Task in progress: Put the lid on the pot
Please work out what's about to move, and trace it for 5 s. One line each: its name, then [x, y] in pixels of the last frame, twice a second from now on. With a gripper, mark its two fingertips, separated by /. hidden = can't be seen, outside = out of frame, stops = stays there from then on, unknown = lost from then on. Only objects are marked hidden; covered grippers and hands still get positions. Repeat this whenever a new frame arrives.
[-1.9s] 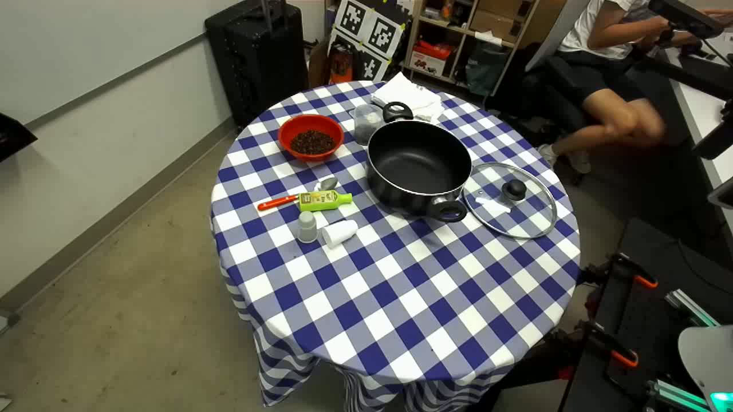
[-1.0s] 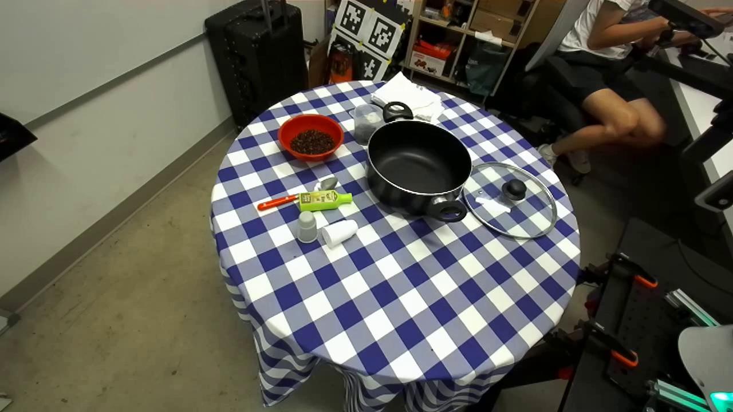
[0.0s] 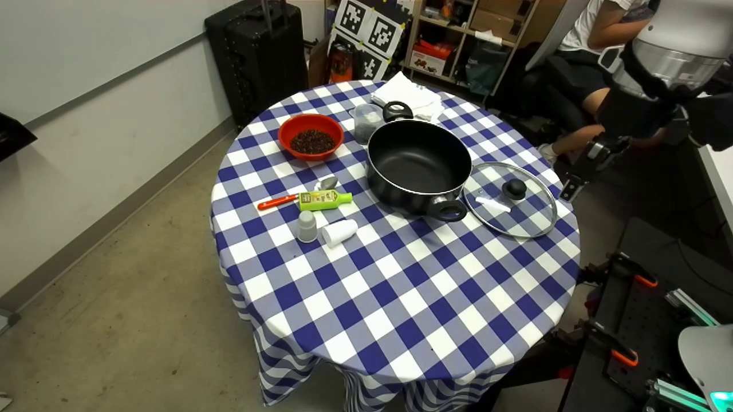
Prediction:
gripper: [585, 181]/[564, 199] [560, 194]/[533, 205] [535, 204]/[508, 212] [523, 198]/[496, 205] [526, 195]/[499, 202] [532, 191]/[504, 199] [531, 183]/[502, 191] [528, 185]/[500, 193] [526, 190]/[498, 198] [526, 189]/[498, 196] [522, 188]/[505, 193]

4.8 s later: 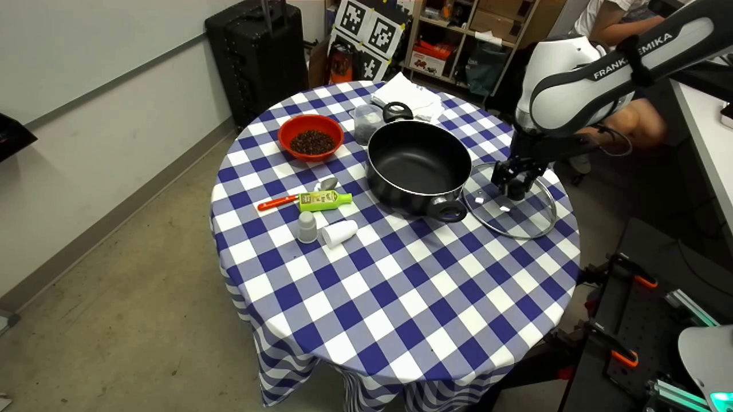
glass lid with black knob: [510, 200] [509, 199] [517, 208] [548, 193] [565, 135] [523, 107] [475, 119] [445, 134] [420, 148] stops
gripper: [523, 190]/[502, 196] [521, 188]/[505, 192] [526, 195]/[510, 199] [563, 184]/[545, 190] [596, 121]/[576, 129] [550, 82]/[535, 95] [490, 93]/[483, 108] [449, 108]/[443, 124] [428, 123]/[422, 139] stops

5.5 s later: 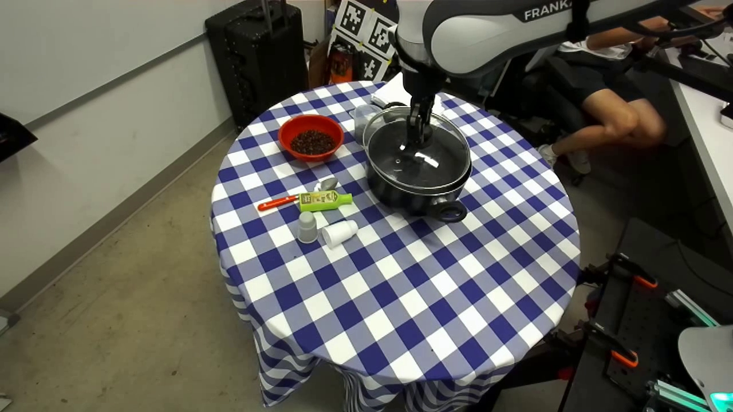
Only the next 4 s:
gripper: [424, 126]/[418, 141] [427, 131]/[421, 146] [428, 133]/[422, 148] [428, 133]/[422, 148] [427, 133]/[421, 148] [428, 130]/[420, 151] [431, 124]/[420, 151] [465, 102]/[453, 125] [536, 110]/[529, 138]

